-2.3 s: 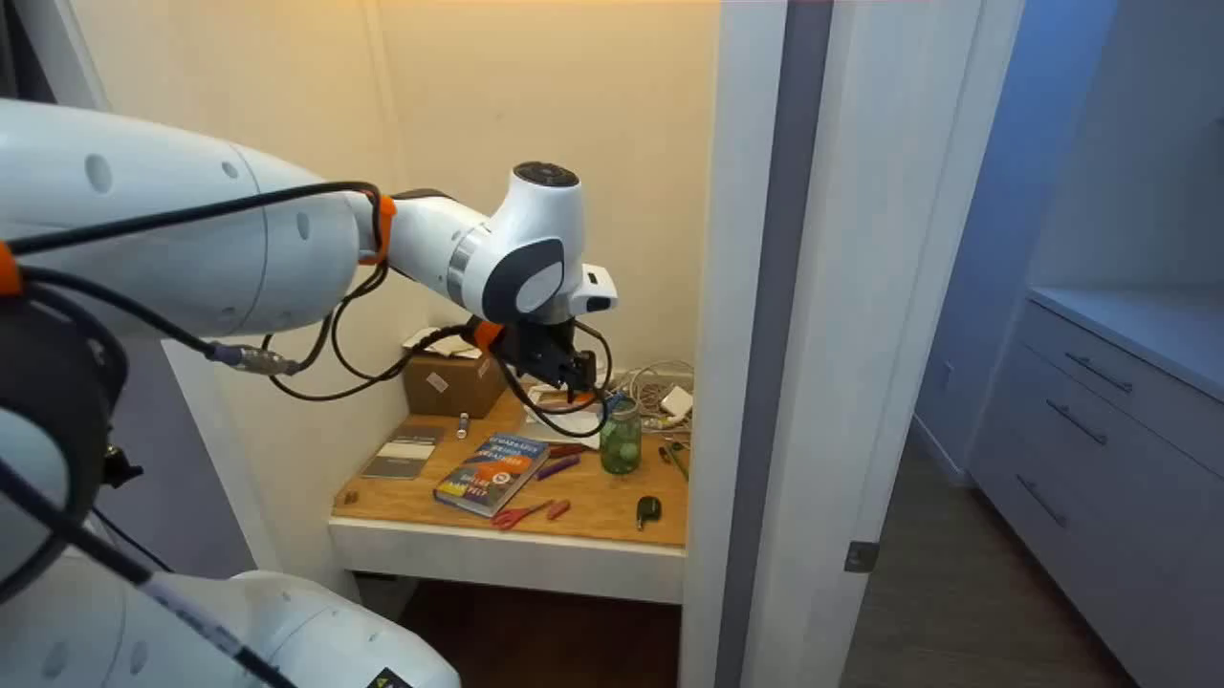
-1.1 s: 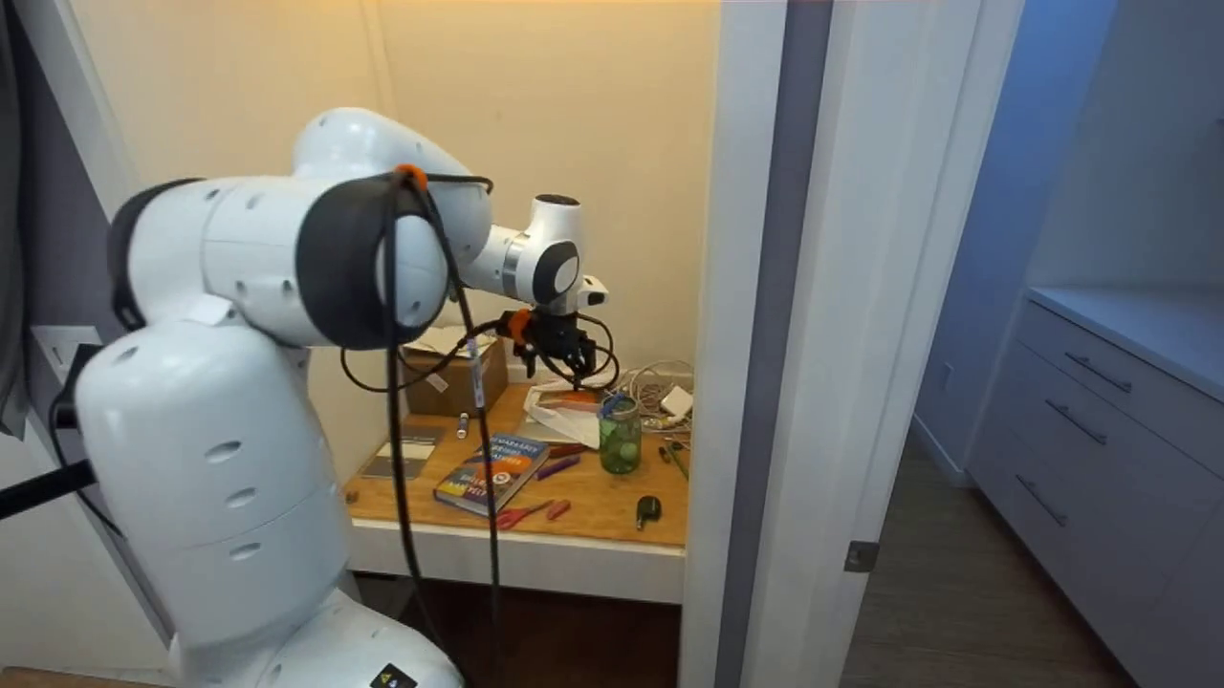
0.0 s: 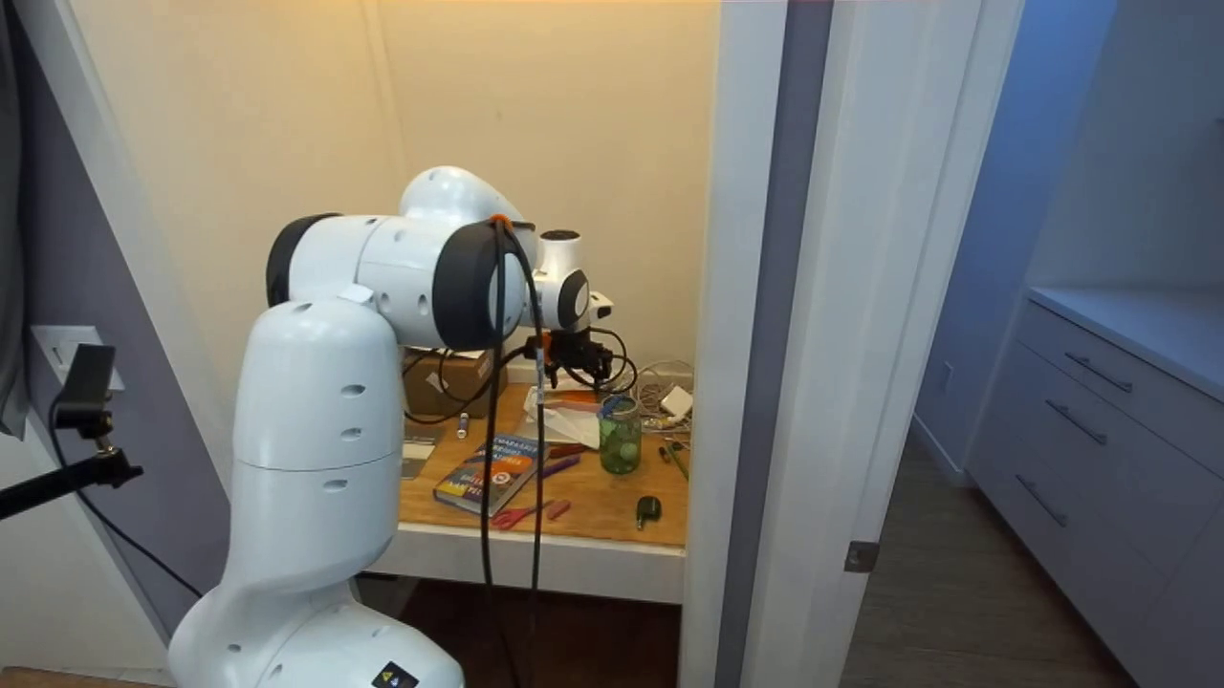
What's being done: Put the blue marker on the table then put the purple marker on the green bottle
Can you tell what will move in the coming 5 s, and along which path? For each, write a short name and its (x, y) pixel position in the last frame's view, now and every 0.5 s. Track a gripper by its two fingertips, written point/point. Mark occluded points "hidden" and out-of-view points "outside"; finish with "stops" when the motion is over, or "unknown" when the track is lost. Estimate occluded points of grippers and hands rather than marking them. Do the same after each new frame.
blue marker: (614, 415) (614, 415) (614, 415) (614, 415) (614, 415) (609, 408) (603, 399) (590, 404) (576, 438) (581, 475) (583, 502)
gripper: (597, 390)/(558, 386) (615, 392)/(577, 388) (625, 396)/(592, 392) (626, 400)/(600, 397) (623, 400)/(611, 399) (621, 400)/(614, 399) (612, 385)/(605, 384) (575, 391)/(568, 389) (569, 436)/(562, 434) (581, 471)/(574, 469) (584, 494)/(577, 492)

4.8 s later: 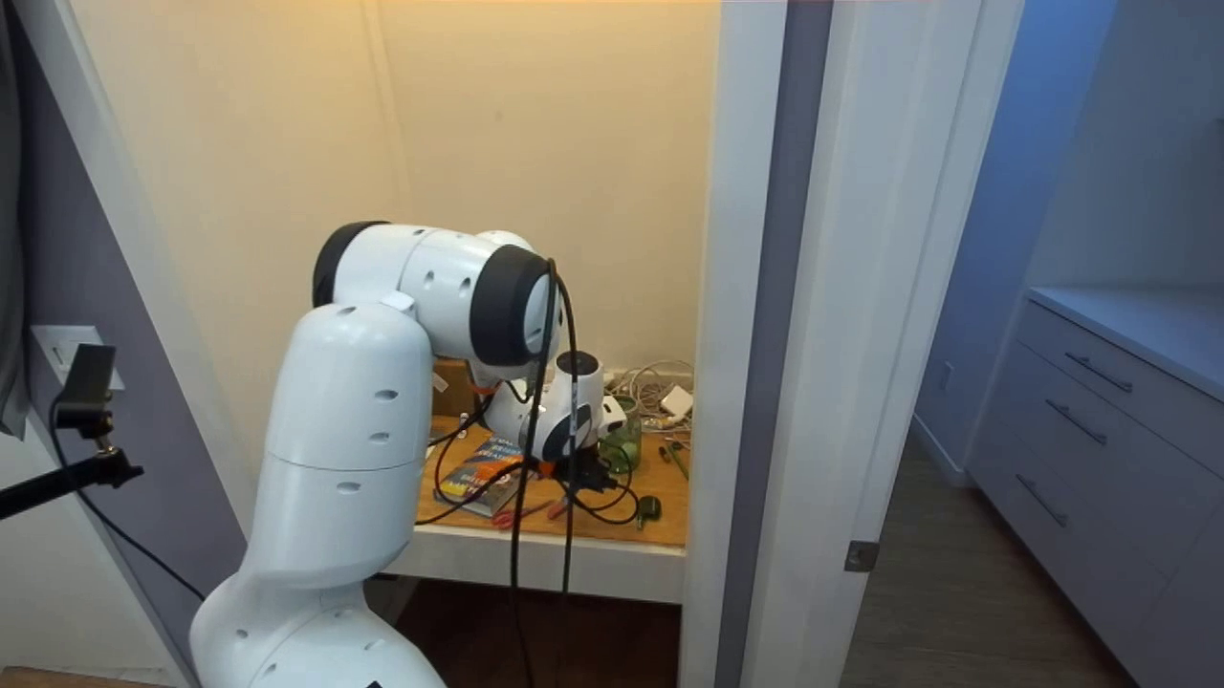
purple marker: (558, 466) hidden hidden (558, 466) (558, 466) (558, 466) (558, 466) (557, 461) (555, 455) (551, 412) (578, 396)
gripper: (582, 485)/(575, 482) (589, 501)/(582, 499) (598, 498)/(580, 493) (596, 482)/(560, 471) (576, 468)/(543, 454) (575, 472)/(545, 456) (579, 470)/(553, 456) (576, 467)/(565, 461) (571, 454)/(566, 451) (561, 412)/(555, 410) (590, 391)/(584, 390)

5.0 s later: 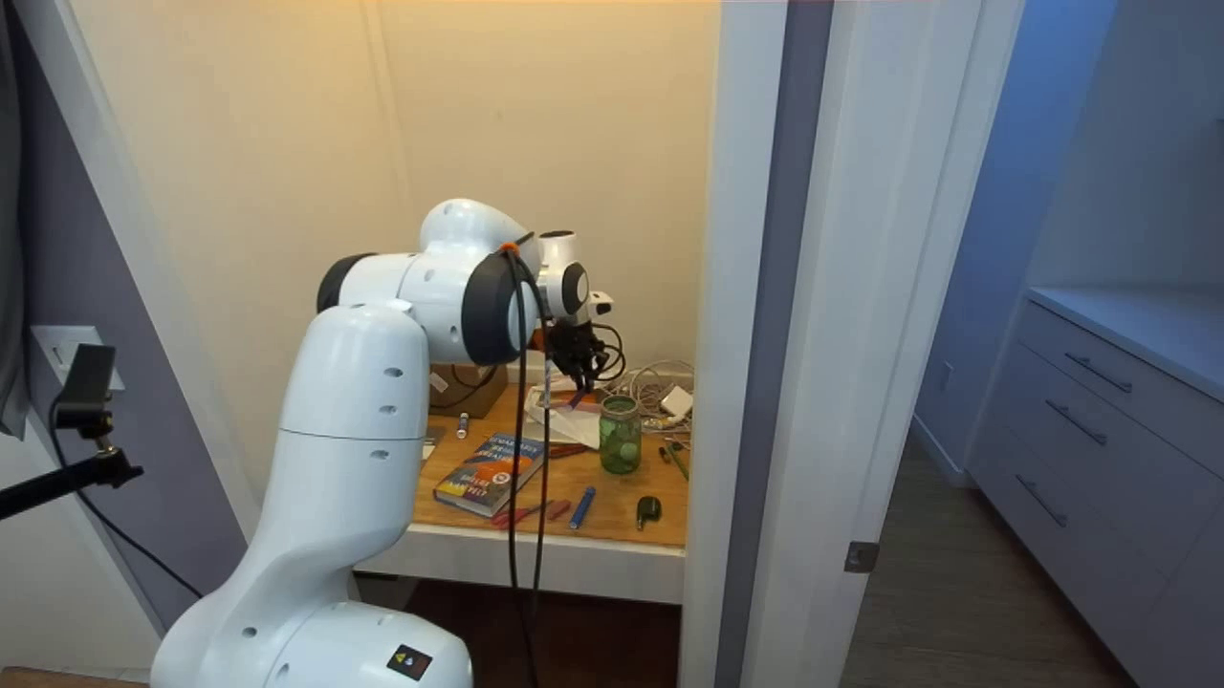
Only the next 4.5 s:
purple marker: (578, 396) (594, 405) (605, 400) (612, 400) stops
gripper: (590, 391)/(584, 390) (604, 396)/(598, 396) (613, 391)/(607, 391) (619, 392)/(613, 393) (620, 396)/(614, 396) (629, 394)/(607, 395) (636, 388)/(601, 390) (640, 382)/(604, 384) (633, 365)/(596, 365) (623, 364)/(584, 362)

